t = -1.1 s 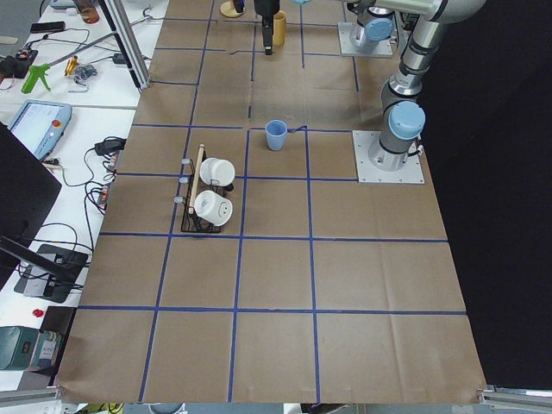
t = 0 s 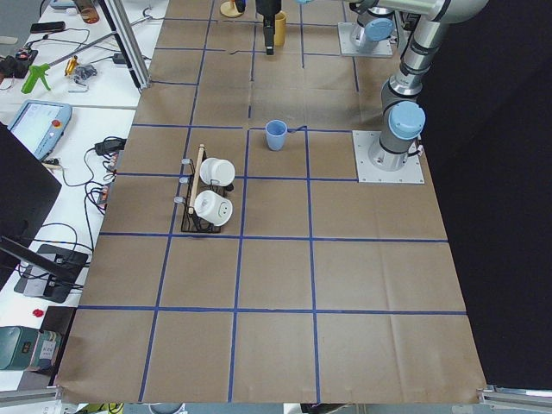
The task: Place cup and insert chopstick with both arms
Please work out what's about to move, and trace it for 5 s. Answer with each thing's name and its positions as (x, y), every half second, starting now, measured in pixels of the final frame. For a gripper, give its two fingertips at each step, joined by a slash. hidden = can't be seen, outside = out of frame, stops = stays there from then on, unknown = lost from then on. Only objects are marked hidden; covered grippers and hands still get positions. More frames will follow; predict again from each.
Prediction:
light blue cup: (276, 135) (276, 135) (276, 135) (276, 135) (276, 135) (274, 134) (268, 123) (253, 95) (253, 85) (252, 76) (251, 75)
right gripper: (270, 55)/(270, 49) (272, 85)/(272, 79) (273, 114)/(273, 108) (276, 128)/(276, 121) (276, 127)/(276, 123) (275, 125)/(275, 121) (268, 114)/(268, 110) (254, 85)/(254, 82) (253, 76)/(253, 72) (253, 67)/(253, 63) (255, 56)/(255, 51)

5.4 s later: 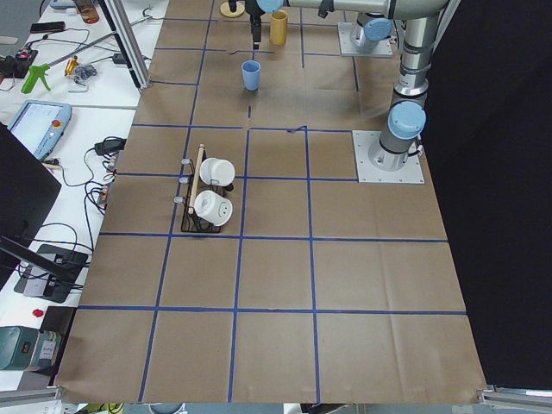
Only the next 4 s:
pink chopstick: hidden hidden (235, 35) (237, 44) (240, 53) (243, 63) stops
left gripper: outside outside (217, 16)/(216, 15) (220, 26)/(218, 22) (223, 37)/(220, 31) (226, 47)/(222, 41) outside outside outside
right gripper: (256, 49)/(256, 43) (267, 49)/(267, 43) (270, 59)/(270, 52) stops

